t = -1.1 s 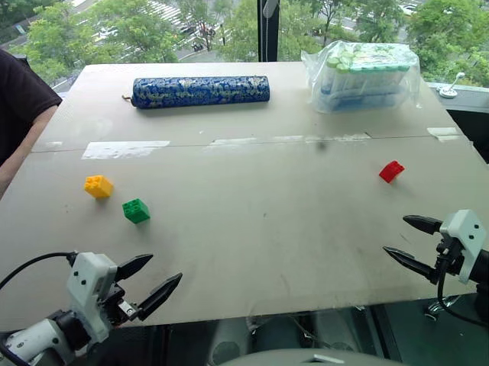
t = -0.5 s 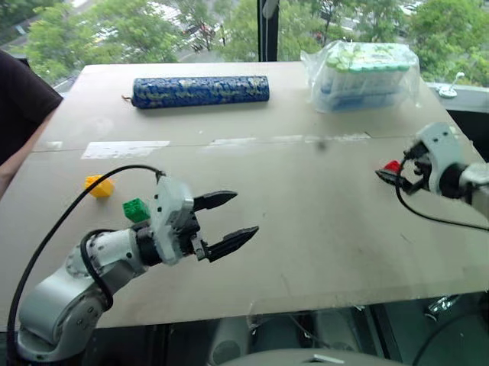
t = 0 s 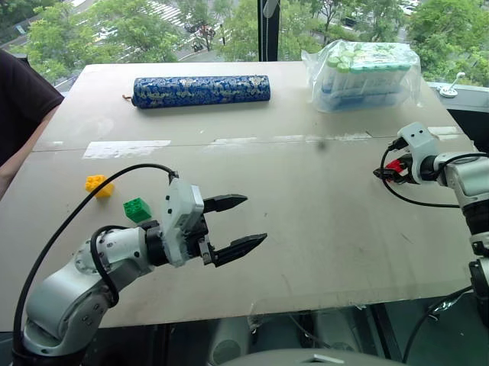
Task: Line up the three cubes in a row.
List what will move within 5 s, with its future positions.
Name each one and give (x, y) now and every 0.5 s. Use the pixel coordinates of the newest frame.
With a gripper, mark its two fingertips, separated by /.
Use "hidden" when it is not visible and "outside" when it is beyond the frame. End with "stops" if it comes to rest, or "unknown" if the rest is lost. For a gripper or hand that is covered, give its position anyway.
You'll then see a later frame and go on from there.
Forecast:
red toy cube: (391, 172) (358, 174) (317, 177) (276, 181) (276, 182) (277, 183) (281, 183) stops
green toy cube: (136, 211) (134, 212) (131, 214) (128, 215) (130, 214) (131, 213) (143, 204) (201, 180) (240, 188) stops
yellow toy cube: (99, 187) (96, 188) (92, 190) (89, 192) (90, 191) (93, 190) (97, 187) (100, 184) stops
left gripper: (248, 197)/(267, 234) (234, 206)/(255, 241) (217, 218)/(240, 251) (201, 229)/(225, 262) (172, 222)/(199, 243) (135, 216)/(167, 222) (137, 207)/(156, 204) (196, 180)/(210, 187) (239, 183)/(244, 197) (232, 180)/(238, 192) (176, 177)/(194, 186)
right gripper: (390, 162)/(373, 172) (354, 168)/(346, 177) (312, 173)/(308, 184) (271, 178)/(270, 191) (275, 176)/(274, 202) (282, 175)/(280, 214) (292, 174)/(287, 221) (317, 181)/(305, 224) (345, 192)/(328, 231) (351, 190)/(332, 229) (339, 188)/(324, 228)

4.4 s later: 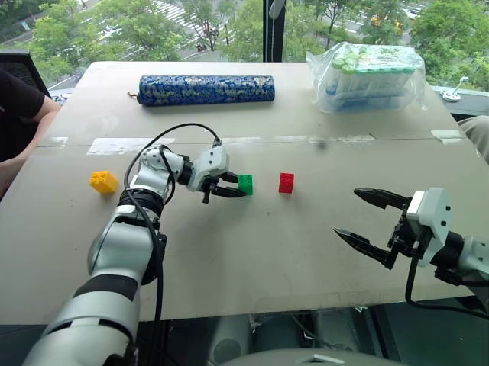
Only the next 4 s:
green toy cube: (245, 185) (242, 185) (239, 185) (241, 185) (241, 185) (241, 185) (238, 186) stops
yellow toy cube: (103, 182) (101, 184) (98, 185) (103, 183) (108, 180) (137, 176) (202, 187) (201, 190) (195, 194)
left gripper: (244, 181)/(247, 194) (187, 177)/(203, 187) (131, 174)/(159, 181) (78, 186)/(116, 183) (96, 180)/(122, 177) (134, 173)/(150, 175) (205, 181)/(209, 195) (204, 183)/(209, 198) (189, 168)/(197, 194)
right gripper: (353, 191)/(333, 229) (341, 189)/(325, 228) (329, 187)/(317, 228) (317, 182)/(309, 225) (319, 184)/(310, 226) (322, 188)/(313, 231) (334, 195)/(322, 238) (335, 196)/(322, 239) (340, 191)/(325, 234)

